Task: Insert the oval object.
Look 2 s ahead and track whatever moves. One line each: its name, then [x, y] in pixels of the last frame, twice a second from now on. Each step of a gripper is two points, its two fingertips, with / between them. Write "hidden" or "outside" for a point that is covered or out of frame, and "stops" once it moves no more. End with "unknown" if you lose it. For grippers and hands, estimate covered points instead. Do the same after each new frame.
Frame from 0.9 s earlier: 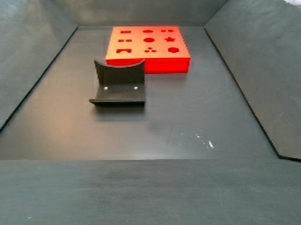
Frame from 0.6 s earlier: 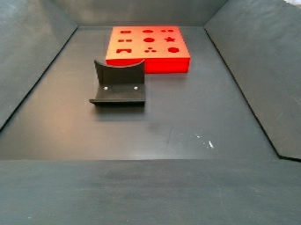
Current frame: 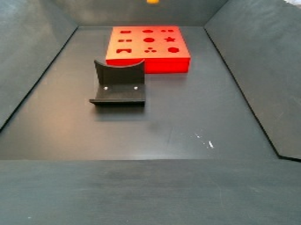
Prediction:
yellow oval peg: [152, 1] [145, 7] [147, 13] [148, 17] [149, 26]
robot gripper: outside outside [140, 8]/[154, 7] [141, 13]/[155, 12] [142, 23]/[155, 23]

